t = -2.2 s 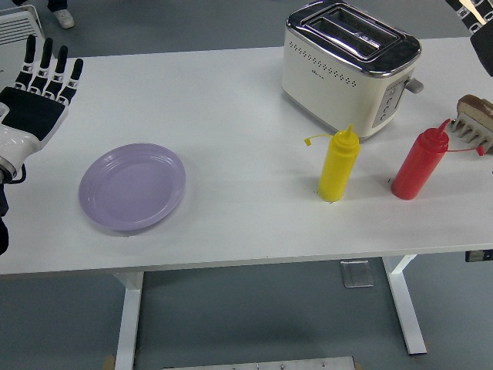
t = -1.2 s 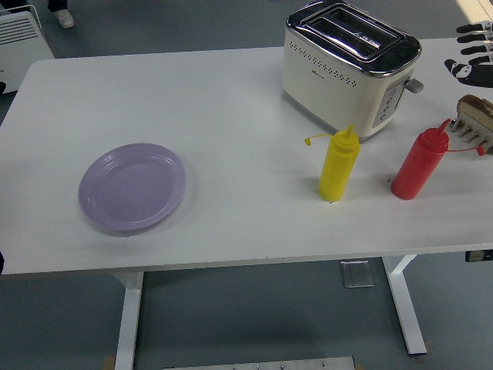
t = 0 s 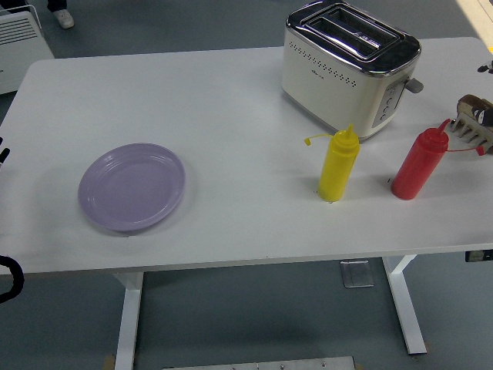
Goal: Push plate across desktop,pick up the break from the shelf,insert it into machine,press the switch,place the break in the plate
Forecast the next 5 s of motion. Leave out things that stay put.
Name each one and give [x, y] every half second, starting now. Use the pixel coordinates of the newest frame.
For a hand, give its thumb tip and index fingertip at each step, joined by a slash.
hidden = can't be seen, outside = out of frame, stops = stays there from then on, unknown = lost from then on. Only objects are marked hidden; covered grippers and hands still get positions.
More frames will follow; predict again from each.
purple plate: [132, 187] [132, 187] [132, 187] [132, 187] [132, 187] [144, 189] [164, 191] [181, 194] [196, 197] [210, 200] [222, 203]
slice of bread: [478, 119] [478, 119] [478, 119] [478, 119] [477, 118] [476, 114] [475, 105] [475, 84] [475, 57] [466, 32] [444, 12]
left robot hand: [0, 133]/[0, 126] [0, 135]/[0, 130] [0, 138]/[16, 135] [14, 141]/[44, 140] [35, 142]/[68, 142] [58, 140]/[91, 140] [81, 138]/[113, 140] [100, 137]/[132, 140] [117, 137]/[149, 140] [135, 136]/[165, 140] [149, 136]/[180, 141]
right robot hand: [472, 112]/[478, 70] [466, 125]/[473, 84] [469, 126]/[477, 94] [474, 118]/[479, 96] [477, 112]/[478, 95] [478, 107]/[479, 91] [481, 94]/[481, 81] [486, 69]/[486, 58] [490, 38]/[491, 31] [483, 11]/[483, 7] [461, 1]/[463, 0]

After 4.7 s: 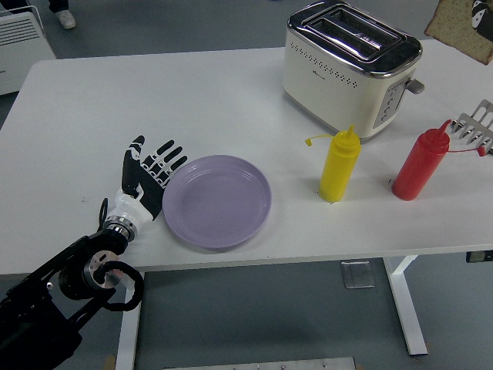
purple plate: [216, 202] [226, 204] stops
slice of bread: [461, 23] [433, 5] [393, 4] [368, 4] [357, 10] [355, 16] [354, 23] [348, 29] [343, 41] [341, 46] [342, 45]
left robot hand: [142, 136]/[173, 141] [154, 136]/[185, 141] [147, 134]/[177, 137] [114, 123]/[146, 123] [78, 113]/[113, 108] [68, 107]/[104, 100] [65, 102]/[101, 94] [63, 101]/[99, 92] [63, 100]/[99, 91] [64, 101]/[100, 92] [67, 103]/[101, 94]
right robot hand: [478, 2]/[479, 0] [451, 0]/[453, 0] [407, 0]/[413, 0] [379, 0]/[387, 0] [367, 0]/[376, 0] [361, 0]/[371, 0] [354, 0]/[364, 0] [347, 8]/[357, 0] [338, 29]/[348, 12] [336, 35]/[345, 15] [335, 35]/[344, 14]

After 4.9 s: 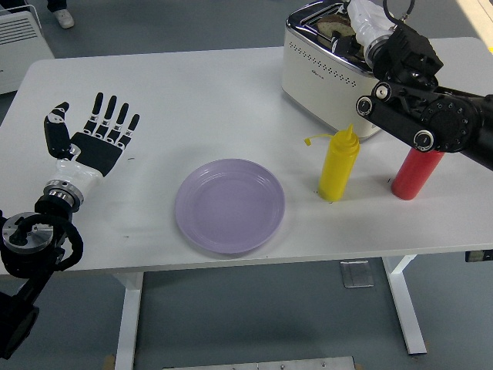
slice of bread: [341, 46] [343, 42] [343, 42] [343, 42] [343, 42] [343, 42] [342, 48] [342, 56] [341, 57] [340, 51] [340, 41]
gray toaster lever: hidden hidden [414, 86] [414, 86] [414, 86] [414, 86] [411, 94] [406, 103] [402, 108] [404, 101] [411, 88]
left robot hand: [67, 103]/[101, 93] [66, 104]/[102, 95] [64, 105]/[100, 95] [61, 104]/[97, 94] [57, 102]/[92, 90] [56, 101]/[92, 89] [57, 101]/[92, 89] [58, 101]/[93, 89] [57, 100]/[92, 88] stops
right robot hand: [335, 35]/[344, 15] [333, 34]/[344, 9] [350, 12]/[359, 2] [417, 5]/[415, 0] [449, 36]/[434, 24] [434, 79]/[416, 69] [425, 100]/[405, 91] [418, 113]/[400, 103] [414, 119]/[396, 107] [416, 111]/[397, 100] [435, 73]/[416, 62]

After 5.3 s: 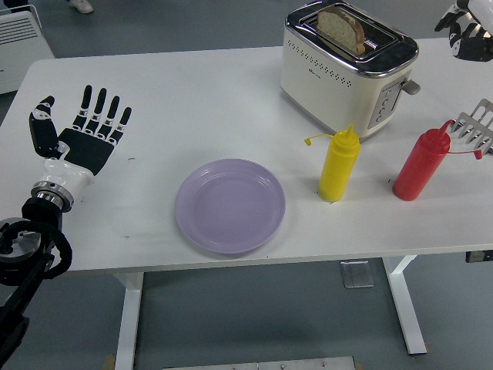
slice of bread: [340, 41] [340, 41] [340, 41] [340, 41] [340, 41] [340, 41] [340, 41] [341, 39] [342, 28] [342, 11] [343, 0]
left robot hand: [52, 96]/[89, 86] [52, 95]/[89, 85] [55, 96]/[92, 85] [58, 94]/[94, 84] [61, 94]/[97, 84] [63, 94]/[98, 84] [64, 94]/[99, 84] [64, 94]/[99, 84] [64, 95]/[99, 85] [58, 94]/[94, 84] [52, 92]/[89, 82]
right robot hand: [454, 43]/[435, 30] [411, 21]/[411, 6] [371, 5]/[377, 0] [348, 9]/[357, 0] [333, 13]/[346, 0] [327, 22]/[340, 2] [330, 35]/[341, 6] [336, 33]/[345, 8] [338, 19]/[348, 3] [340, 7]/[350, 0] [343, 0]/[353, 0]

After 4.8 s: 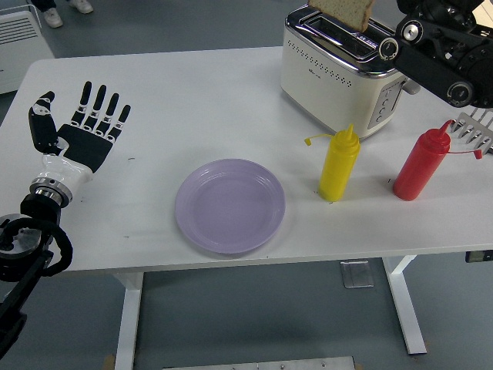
slice of bread: [343, 0] hidden [250, 42] [230, 115] [220, 171] [223, 192] [219, 195] [219, 194] [222, 203] stops
left robot hand: [52, 92]/[89, 82] [52, 92]/[89, 82] [51, 92]/[87, 82] [51, 94]/[87, 83] [51, 94]/[87, 83] [50, 93]/[86, 83] [49, 94]/[85, 84] [45, 96]/[82, 86] [42, 99]/[77, 89] [39, 102]/[73, 92] [38, 103]/[73, 92]
right robot hand: [343, 0]/[353, 0] outside [261, 5]/[254, 0] [232, 84]/[227, 66] [215, 143]/[211, 119] [216, 165]/[211, 143] [213, 170]/[208, 148] [214, 168]/[211, 146] [215, 180]/[212, 158] [214, 182]/[217, 159] [219, 164]/[220, 149]

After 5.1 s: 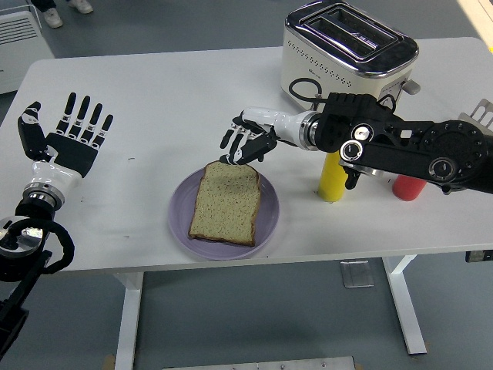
left robot hand: [39, 103]/[73, 92] [39, 98]/[74, 89] [37, 93]/[73, 82] [33, 84]/[71, 73] [32, 74]/[69, 60] [30, 57]/[70, 42] [42, 64]/[81, 51] [51, 70]/[90, 57] [48, 67]/[87, 53] [43, 67]/[82, 53] [43, 68]/[82, 53]
right robot hand: [220, 160]/[221, 146] [223, 122]/[224, 108] [244, 59]/[246, 47] [356, 0]/[327, 0] [418, 0]/[391, 0] [420, 0]/[396, 2] [420, 8]/[395, 16] [417, 13]/[392, 23] [414, 11]/[388, 21] stops

